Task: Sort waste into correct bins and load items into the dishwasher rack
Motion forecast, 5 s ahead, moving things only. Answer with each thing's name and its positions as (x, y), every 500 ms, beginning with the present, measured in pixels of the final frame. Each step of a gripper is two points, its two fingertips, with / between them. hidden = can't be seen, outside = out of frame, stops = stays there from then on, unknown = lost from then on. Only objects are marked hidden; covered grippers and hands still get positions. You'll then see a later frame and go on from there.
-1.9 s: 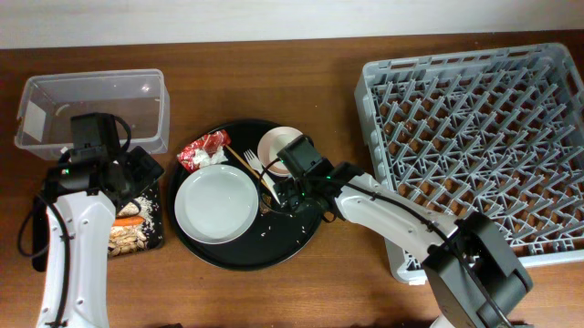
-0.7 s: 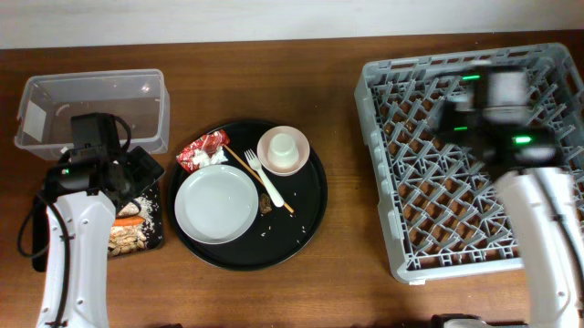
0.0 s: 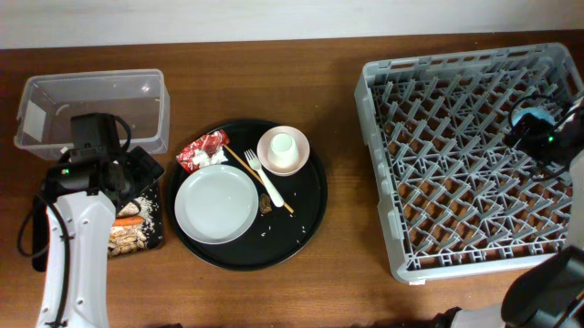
light blue cup: (533, 123) (521, 138) (516, 144) (520, 138) (515, 129) (505, 122) (494, 114) (494, 113) (494, 111) (505, 118) (510, 128)
grey dishwasher rack: (483, 160) (483, 160) (483, 160) (483, 160) (483, 160) (483, 160) (483, 160) (484, 159) (485, 159) (491, 154) (494, 152)
robot's right gripper: (511, 136)/(550, 163) (517, 119)/(554, 145) (475, 113)/(509, 128) (498, 133)/(499, 134) (472, 103)/(472, 103) (486, 109)/(486, 110) (493, 116)/(494, 118) (491, 112)/(491, 112) (491, 116)/(492, 118) (500, 128)/(508, 140) (548, 85)/(569, 112)

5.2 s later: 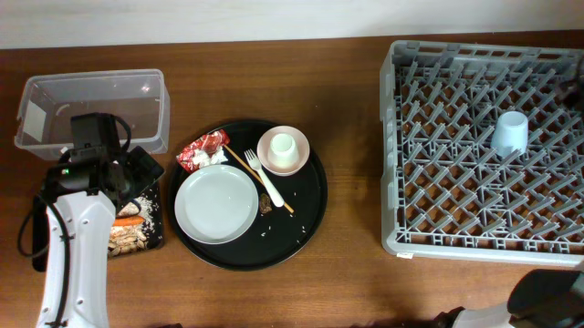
white cup: (283, 149) (283, 149) (283, 149) (283, 149) (328, 115) (511, 117) (541, 173) (532, 177) stops
robot's right gripper: (553, 86)/(579, 111) (366, 91)/(402, 90) (261, 149)/(293, 134) (270, 153)/(290, 145) (305, 112)/(328, 107) (513, 103)/(539, 114) (536, 153)/(566, 180) (515, 108)/(554, 137) (297, 129)/(325, 122) (260, 164)/(280, 154) (266, 170)/(271, 167)

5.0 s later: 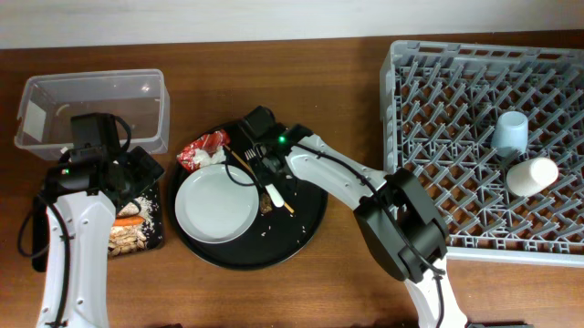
pink bowl: hidden (281, 133) (428, 108) (446, 118) (454, 114) (446, 105) (464, 106) (464, 107) (464, 109) (468, 123) (474, 145)
robot's right gripper: (266, 170)/(271, 167) (270, 135)/(271, 135) (408, 99)/(408, 99) (447, 113)/(447, 113) (446, 104)/(447, 104) (441, 96)/(441, 96) (456, 100)/(456, 101) (455, 97)/(455, 97) (455, 106)/(456, 107) (473, 100)/(483, 113) (489, 90)/(511, 109)

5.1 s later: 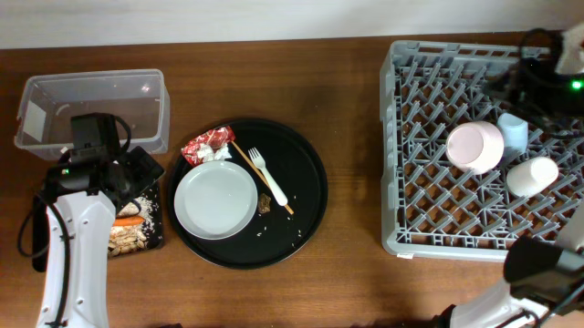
white plastic fork: (268, 177) (268, 177) (268, 177) (268, 177) (268, 177) (268, 177) (272, 177) (278, 176) (279, 178) (301, 164) (366, 124)
crumpled red and white wrapper: (208, 146) (208, 146) (208, 146) (208, 146) (208, 146) (208, 146) (213, 142) (219, 137) stops
robot's right gripper: (480, 89)/(504, 107) (312, 131)/(353, 114) (243, 183)/(275, 160) (253, 192)/(283, 174) (257, 176)/(282, 164) (260, 176)/(280, 166) (267, 178)/(282, 170) (275, 179)/(284, 175) (277, 177)/(281, 176) (281, 169)/(281, 169) (396, 87)/(397, 87)

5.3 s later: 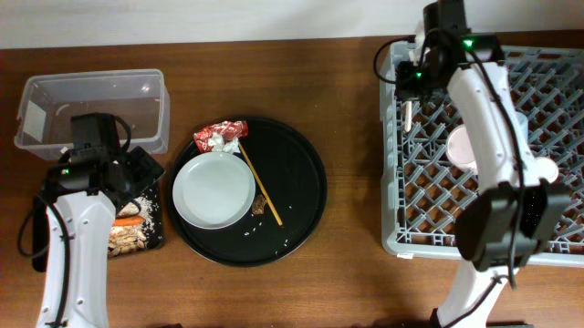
wooden chopstick: (260, 183) (260, 183) (260, 183) (260, 183) (260, 183) (260, 183) (265, 180) (271, 175) (277, 171) (321, 149) (374, 122)
robot's right gripper: (407, 91)/(409, 91) (384, 109)/(414, 109) (292, 146)/(320, 137) (258, 183)/(281, 172) (276, 206)/(291, 199) (269, 217)/(284, 208) (272, 211)/(283, 205) (277, 208)/(281, 206) (288, 205)/(288, 205) (358, 140)/(359, 140) (414, 136)/(414, 136)

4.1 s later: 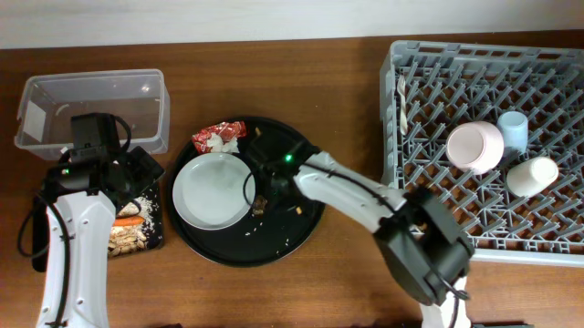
wooden chopstick: (278, 170) (331, 144) (384, 117) hidden hidden hidden hidden hidden hidden hidden hidden
robot's right gripper: (293, 198)/(293, 197) (386, 130)/(387, 130) (411, 137)/(412, 137) (398, 138)/(418, 139) (362, 140)/(381, 141) (257, 176)/(289, 164) (245, 209)/(272, 188) (253, 213)/(275, 192) (243, 203)/(276, 179) (227, 172)/(256, 159) (236, 175)/(255, 168)

